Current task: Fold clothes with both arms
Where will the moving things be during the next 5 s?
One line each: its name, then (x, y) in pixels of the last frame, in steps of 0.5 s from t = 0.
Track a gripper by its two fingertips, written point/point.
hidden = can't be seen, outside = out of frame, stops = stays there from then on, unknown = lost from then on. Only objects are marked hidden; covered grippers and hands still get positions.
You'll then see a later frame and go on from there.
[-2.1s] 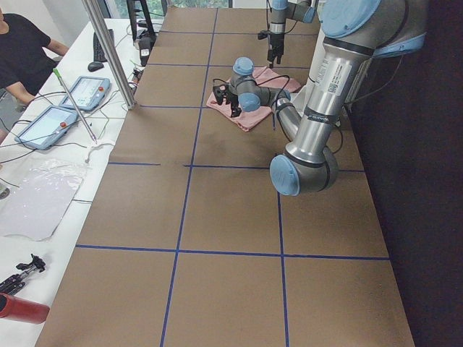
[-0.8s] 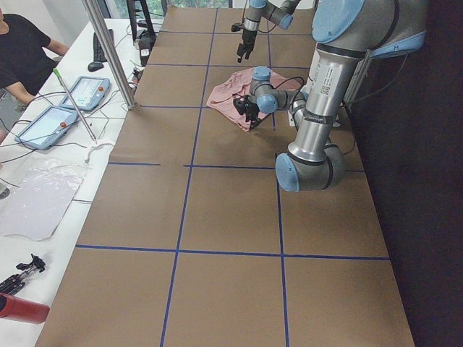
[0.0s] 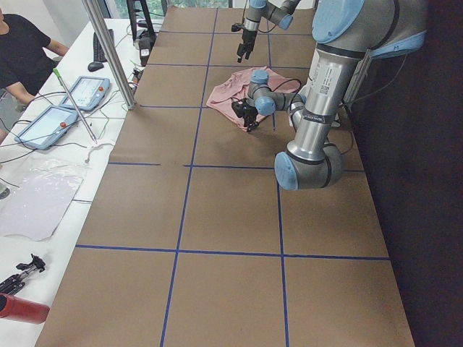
pink shirt: (251, 97) (250, 97) (243, 101) (234, 106) (226, 109) (218, 112) (212, 115) stops
robot's left gripper: (249, 131)/(246, 127) (246, 130)/(246, 130) (227, 129)/(227, 129) (185, 126)/(185, 126) (165, 128)/(164, 128) (179, 124)/(178, 117) (182, 121)/(181, 114) stops
robot's right gripper: (239, 63)/(246, 60) (239, 63)/(246, 60) (238, 63)/(245, 60) (238, 63)/(245, 60) (235, 67)/(242, 65) (243, 86)/(251, 84) (248, 99)/(256, 96) (250, 102)/(258, 99) (251, 103)/(257, 99) (250, 102)/(256, 99) (251, 101)/(252, 101)

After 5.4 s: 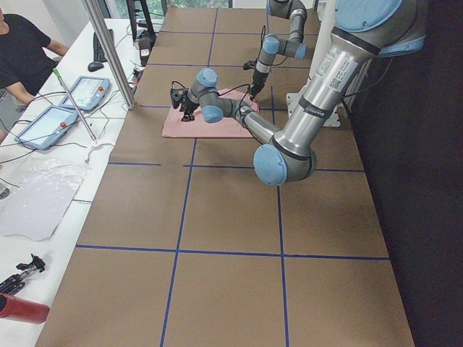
pink shirt: (212, 115) (214, 114) (216, 113) (218, 112) (218, 112) (218, 112) (218, 111) (218, 111) (220, 110) (225, 108) (229, 106)
robot's left gripper: (183, 121)/(181, 112) (196, 119)/(194, 110) (238, 117)/(233, 109) (261, 131)/(255, 123) (270, 133)/(264, 126) (269, 133)/(263, 127) (268, 133)/(263, 127) (268, 133)/(264, 128) (266, 128)/(266, 128) (267, 120)/(267, 120) (264, 107)/(264, 107)
robot's right gripper: (251, 100)/(252, 100) (252, 96)/(252, 96) (255, 93)/(255, 93) (256, 92)/(256, 92) (256, 91)/(257, 91) (256, 91)/(256, 91) (256, 91)/(256, 91) (256, 91)/(256, 91) (256, 91)/(256, 91) (260, 88)/(261, 88) (269, 75)/(269, 75)

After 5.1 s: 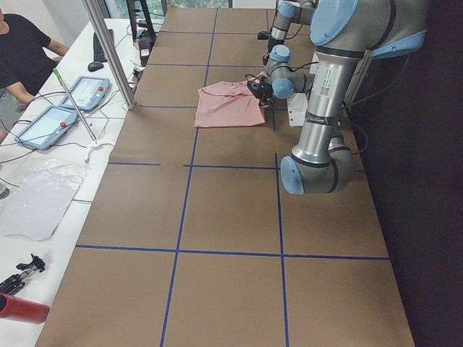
pink shirt: (230, 106) (224, 106) (219, 106) (215, 108) stops
robot's left gripper: (260, 106)/(260, 105) (228, 105)/(228, 105) (213, 110)/(213, 110) (191, 120)/(191, 120) (180, 124)/(178, 117) (176, 133)/(177, 126) (164, 163)/(168, 154) (163, 192)/(171, 181) (183, 228)/(191, 209) (200, 238)/(207, 212) (208, 242)/(213, 216)
robot's right gripper: (265, 74)/(265, 74) (230, 73)/(230, 73) (214, 77)/(214, 77) (198, 85)/(199, 84) (181, 74)/(188, 71) (184, 52)/(190, 47) (190, 25)/(193, 19) (199, 8)/(199, 2) (206, 4)/outside (209, 3)/outside (212, 4)/outside

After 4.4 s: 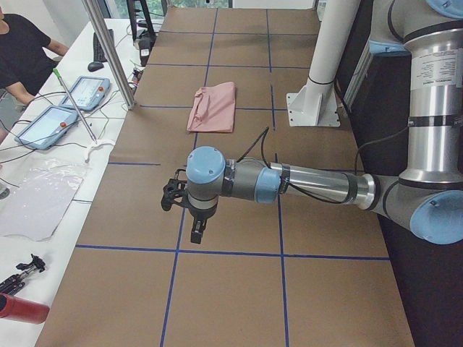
robot's left gripper: (198, 239)/(205, 213) (208, 241)/(213, 215) (205, 241)/(211, 215) (205, 240)/(211, 214) (207, 242)/(213, 216) (208, 244)/(214, 218) stops
robot's right gripper: (208, 3)/outside (212, 4)/outside (214, 5)/outside (216, 7)/(216, 1) (216, 8)/(216, 1) (216, 8)/(216, 2) (217, 8)/(217, 2) (220, 9)/(220, 3) stops

